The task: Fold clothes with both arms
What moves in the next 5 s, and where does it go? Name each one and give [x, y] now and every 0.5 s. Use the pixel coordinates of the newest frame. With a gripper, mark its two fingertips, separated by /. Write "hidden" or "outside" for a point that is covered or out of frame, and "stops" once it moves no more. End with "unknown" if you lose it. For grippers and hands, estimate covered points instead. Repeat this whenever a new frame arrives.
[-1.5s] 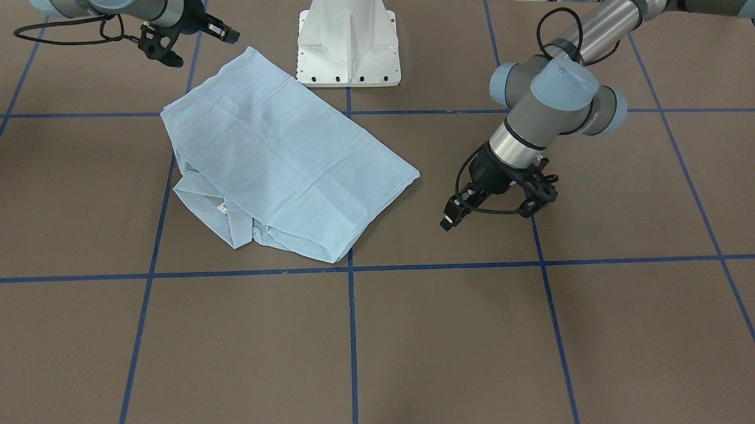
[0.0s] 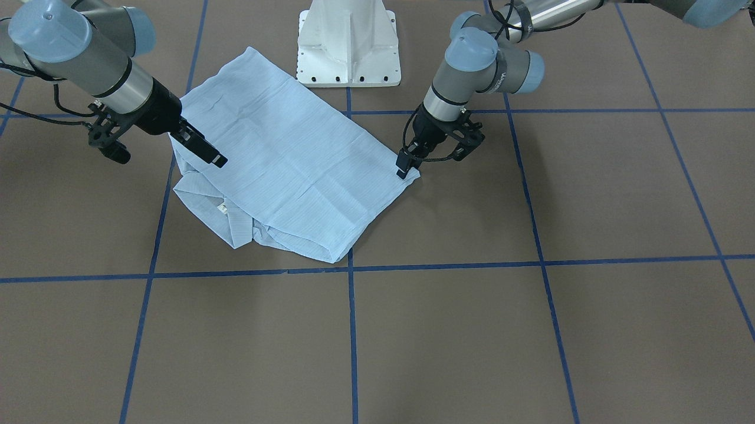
light blue shirt: [280, 163] [288, 166] [298, 172] [323, 199] [348, 226] [363, 244] stops
robot's left gripper: [413, 168]/[400, 177] [410, 172]/[405, 176] [427, 200]/[427, 200] [454, 295]/[454, 295] [477, 342]/[470, 347] [512, 303]/[496, 313] [525, 270]/[509, 279] [526, 265]/[510, 275] [525, 264]/[510, 275] [526, 262]/[511, 273] [528, 258]/[514, 268]
robot's right gripper: [224, 163]/[202, 142] [224, 163]/[202, 142] [225, 164]/[203, 143] [225, 167]/[203, 147] [243, 169]/[219, 150] [283, 161]/[259, 144] [315, 148]/[295, 128] [317, 148]/[298, 127] [316, 146]/[297, 126] [316, 146]/[299, 128] [314, 145]/[302, 130]

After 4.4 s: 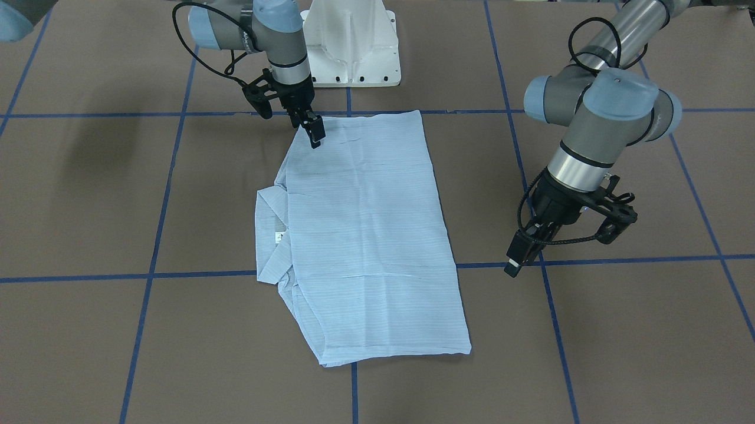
light blue shirt: [363, 244] [363, 244] [363, 244] [363, 244] [363, 243] [363, 243] [363, 241] [363, 241] [362, 241] [361, 235] [360, 224]
robot's left gripper: [525, 264]/[510, 274] [528, 259]/[514, 269] [527, 258]/[513, 268] [526, 256]/[512, 267] [525, 255]/[511, 266] [508, 243]/[494, 253] [444, 173]/[431, 181] [425, 131]/[413, 140] [423, 115]/[412, 124] [420, 112]/[411, 120] [416, 118]/[416, 118]
robot's right gripper: [316, 147]/[298, 128] [314, 145]/[302, 130] [315, 145]/[303, 130] [315, 143]/[305, 131] [309, 137]/[308, 136] [308, 133]/[307, 133] stops

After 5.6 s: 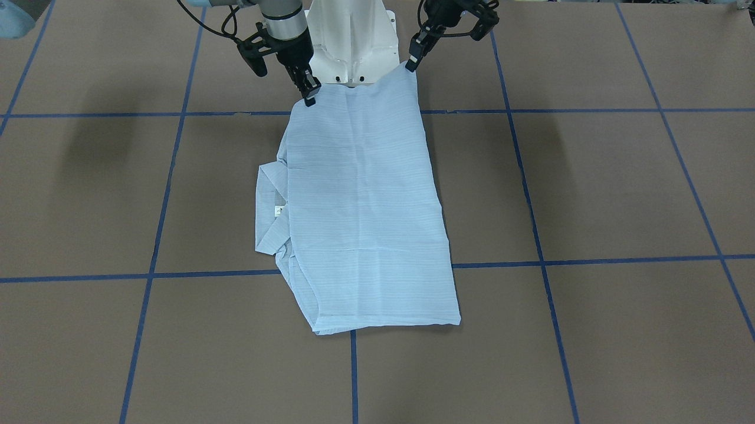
light blue shirt: [359, 211] [362, 217] [364, 222] [366, 231] [366, 242] [367, 254] stops
robot's left gripper: [409, 72]/[409, 72] [411, 53]/[410, 53] [425, 120]/[425, 120] [449, 196]/[449, 196] [464, 259]/[464, 259] [480, 293]/[479, 294] [513, 301]/[491, 315] [551, 282]/[517, 290] [696, 249]/[649, 240] outside outside
robot's right gripper: [311, 105]/[311, 105] [305, 100]/[305, 100] [301, 153]/[301, 152] [307, 213]/[307, 212] [317, 263]/[316, 262] [322, 301]/[321, 299] [299, 349]/[282, 327] [202, 360]/[167, 333] [34, 321]/outside outside outside

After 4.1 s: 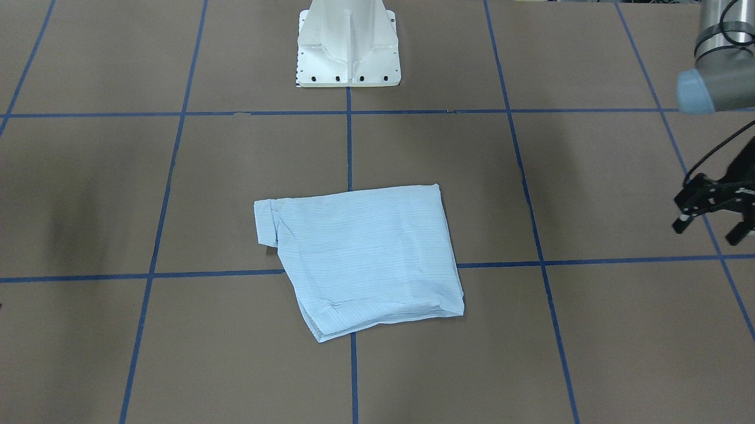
robot's left gripper: [726, 244]/[676, 232] outside outside outside outside outside outside stops
robot's right gripper: [1, 311]/outside outside outside outside outside outside outside outside stops

